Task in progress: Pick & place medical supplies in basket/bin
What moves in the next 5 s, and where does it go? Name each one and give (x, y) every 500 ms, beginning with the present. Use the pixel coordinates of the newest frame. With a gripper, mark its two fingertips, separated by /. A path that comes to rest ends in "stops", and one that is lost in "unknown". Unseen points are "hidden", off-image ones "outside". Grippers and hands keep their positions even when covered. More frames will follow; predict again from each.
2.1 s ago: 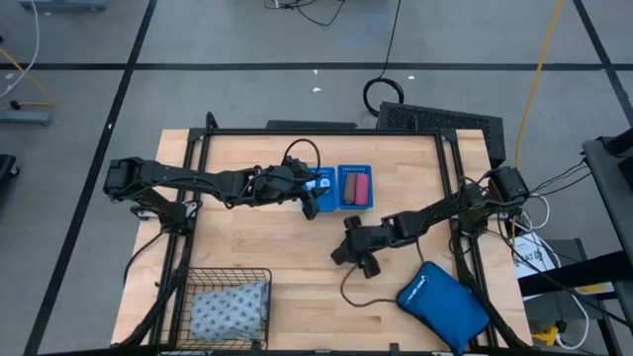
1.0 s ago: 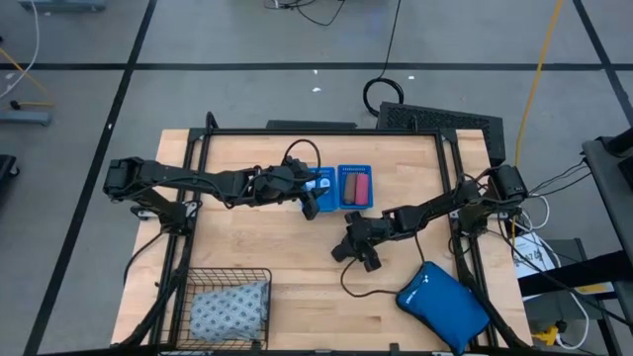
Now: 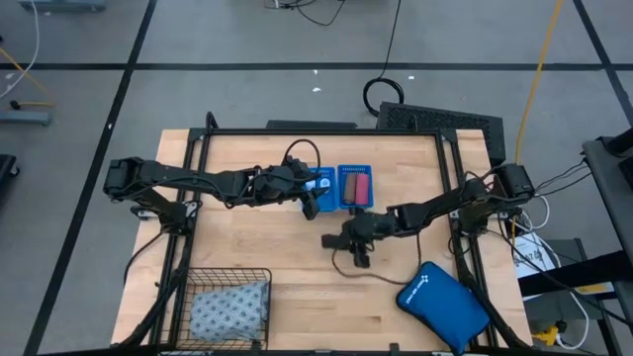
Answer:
black rectangular box: (335, 241) (352, 197) (356, 181) stops
robot's left gripper: (322, 175)/(329, 187) (322, 174)/(329, 186) (324, 173)/(331, 184) (324, 172)/(332, 184) (324, 172)/(332, 184) (324, 172)/(332, 184) (309, 167)/(313, 181) (261, 178)/(265, 191) (240, 181)/(242, 194) (246, 190)/(248, 203) (247, 191)/(249, 204)
robot's right gripper: (335, 248)/(334, 239) (338, 192)/(344, 188) (351, 177)/(358, 175) (348, 181)/(359, 176) (342, 187)/(351, 177) (389, 231)/(378, 214) (432, 239)/(416, 221) (426, 230)/(415, 209) (419, 219)/(412, 198) (403, 209)/(401, 190) (400, 211)/(398, 192)

